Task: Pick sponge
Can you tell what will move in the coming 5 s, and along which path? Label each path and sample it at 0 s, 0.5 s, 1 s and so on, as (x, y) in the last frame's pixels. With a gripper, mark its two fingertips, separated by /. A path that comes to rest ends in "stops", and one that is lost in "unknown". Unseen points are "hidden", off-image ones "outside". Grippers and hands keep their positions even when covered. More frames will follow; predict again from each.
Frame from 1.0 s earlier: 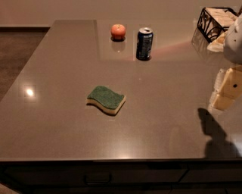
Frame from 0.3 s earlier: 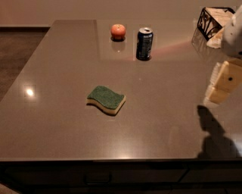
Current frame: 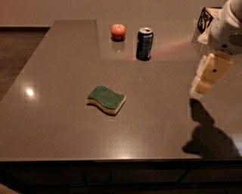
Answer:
green and yellow sponge: (106, 100) (106, 100) (106, 100) (106, 100) (106, 100) (106, 100) (106, 99) (106, 93) (109, 83) (116, 69) (122, 57)
robot gripper: (195, 96)/(199, 74) (166, 93)/(169, 72) (148, 94)/(150, 74) (135, 98)/(136, 77) (123, 101)/(122, 80) (119, 105)/(118, 84) (116, 109)/(114, 89) (116, 104)/(113, 91) (119, 93)/(116, 82) (126, 79)/(123, 68) (132, 68)/(129, 57)

